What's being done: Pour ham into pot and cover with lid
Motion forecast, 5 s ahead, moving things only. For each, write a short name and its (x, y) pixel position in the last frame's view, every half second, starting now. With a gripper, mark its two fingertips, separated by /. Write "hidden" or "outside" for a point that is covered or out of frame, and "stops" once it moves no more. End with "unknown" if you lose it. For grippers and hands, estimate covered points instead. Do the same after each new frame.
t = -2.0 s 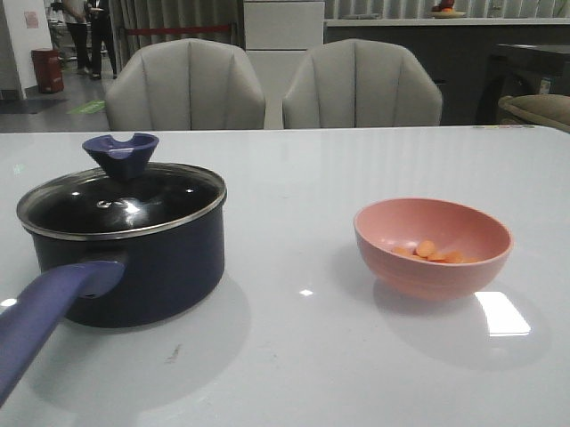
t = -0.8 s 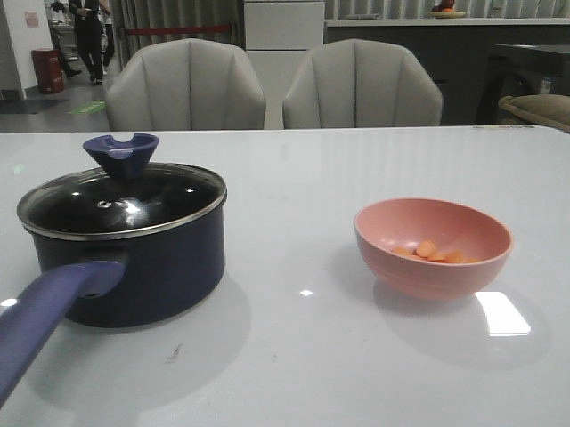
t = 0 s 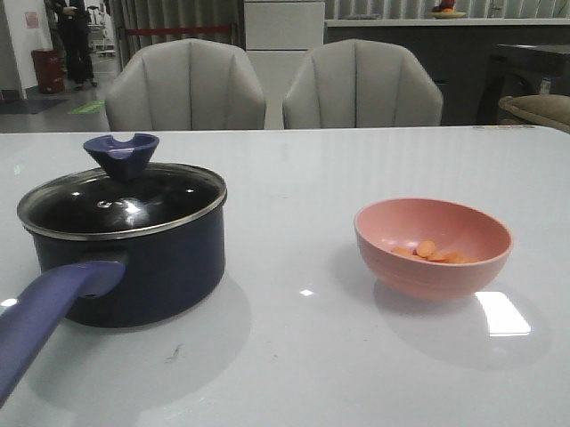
glass lid with blue knob: (122, 196) (122, 196) (122, 196) (122, 196) (122, 196) (122, 196) (122, 196) (121, 193) (117, 184) (113, 174) (93, 158)
robot's left gripper: outside outside outside outside (93, 126)/(164, 118) (184, 159)/(248, 160) (191, 192)/(255, 192) (192, 205)/(256, 206) (202, 205)/(253, 205) (203, 202)/(253, 202) (174, 165)/(225, 170)

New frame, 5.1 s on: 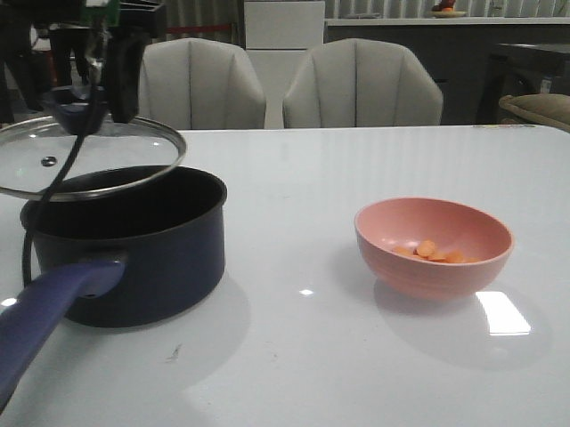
glass lid with blue knob: (80, 152) (3, 111) hidden hidden hidden hidden hidden hidden hidden hidden hidden
robot's left gripper: (158, 157)/(209, 163) outside/(34, 147) outside outside outside outside/(3, 239) outside/(34, 67) outside outside stops

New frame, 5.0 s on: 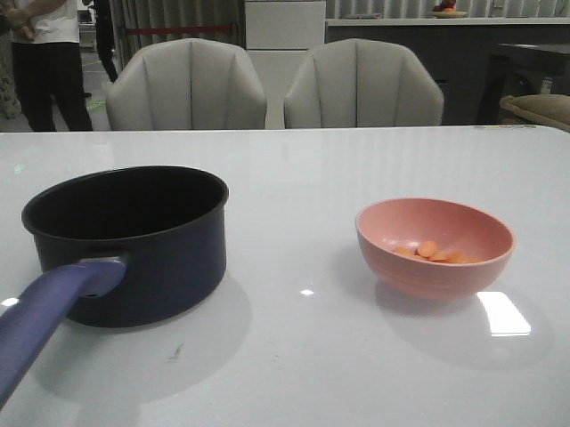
pink bowl: (434, 248) (434, 248) (434, 248) (429, 245) (414, 227) (374, 157) (232, 104) (129, 67) (114, 94) (105, 123) (97, 125)
orange ham slices: (433, 255) (433, 255) (433, 255) (428, 253) (413, 235) (371, 167) (229, 129) (133, 111) (129, 152) (124, 192) (119, 206)
robot's right gripper: outside outside outside (475, 165)/(532, 174) (462, 191)/(479, 195) (424, 101)/(441, 105) (240, 33)/(259, 38) outside (166, 9)/outside (140, 17)/outside (113, 14)/outside

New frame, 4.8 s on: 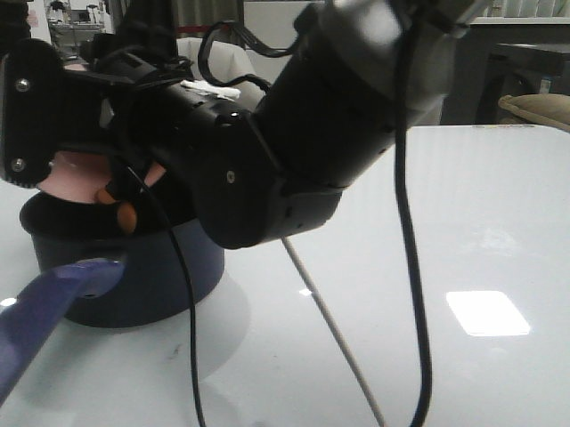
pink bowl: (101, 132) (93, 116) (120, 90) (232, 99) (395, 161) (435, 212) (443, 242) (446, 246) stops
robot's right gripper: (112, 13)/outside (155, 4)/outside outside/(210, 1) (294, 28)/(309, 31) (446, 102)/(462, 102) (487, 173)/(504, 173) (470, 181)/(498, 184) (506, 71)/(547, 69) outside outside outside

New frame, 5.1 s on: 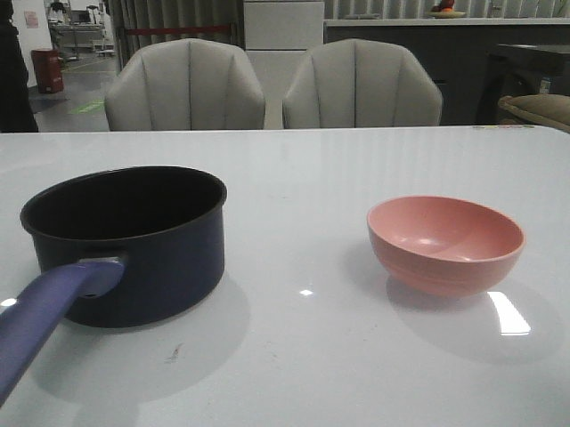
robot's left gripper: outside outside outside outside outside outside outside outside outside outside (89, 141)/(138, 139)

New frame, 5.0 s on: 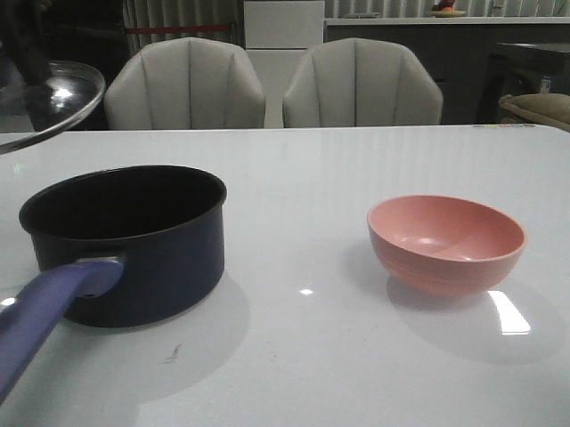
glass lid with blue knob: (13, 103) (98, 137) (108, 179) (112, 184) (116, 189) (119, 194) stops
robot's left gripper: (86, 140)/(135, 139) (186, 167)/(232, 169) (199, 202)/(243, 208) (208, 211)/(252, 217) (205, 214)/(250, 222) (212, 178)/(265, 185) (183, 84)/(244, 86) (55, 44)/(138, 47) outside outside outside

